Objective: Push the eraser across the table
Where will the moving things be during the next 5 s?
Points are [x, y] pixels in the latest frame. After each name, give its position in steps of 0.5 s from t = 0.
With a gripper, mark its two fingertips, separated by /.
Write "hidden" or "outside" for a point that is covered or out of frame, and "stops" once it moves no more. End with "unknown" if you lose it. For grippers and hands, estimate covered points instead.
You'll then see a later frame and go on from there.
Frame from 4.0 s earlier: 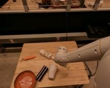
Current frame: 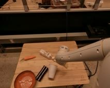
white paper cup: [52, 72] [52, 72] [52, 72] [53, 72] [53, 72] [57, 73] [61, 75] [65, 77] hidden hidden hidden
robot's right gripper: [65, 67]/[54, 61] [61, 66]/[49, 61] [50, 69]/[45, 67] [47, 73]/[44, 72] [47, 75]/[43, 74] [48, 74]/[45, 73] [49, 74]/[46, 73] [49, 75]/[46, 73] [48, 76]/[44, 74] [46, 74]/[45, 73] [45, 74]/[44, 73]

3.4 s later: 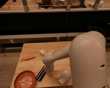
black and white striped eraser: [42, 73] [42, 73] [42, 73] [42, 73] [41, 73] [41, 73] [40, 73] [39, 73] [38, 73] [37, 73] [36, 73]
robot's right gripper: [49, 75]/[46, 73] [48, 76]/[44, 74] [46, 73]/[45, 73] [45, 74]/[45, 74] [45, 74]/[44, 74] [44, 74]/[43, 74] [43, 74]/[42, 74] [42, 74]/[42, 74] [41, 74]/[40, 74] [40, 75]/[40, 74] [40, 74]/[39, 74]

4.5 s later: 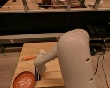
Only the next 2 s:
robot's right gripper: [40, 75]/[40, 74] [40, 74]/[39, 74] [39, 74]/[38, 73] [39, 73]/[38, 72] [38, 72]/[38, 72]

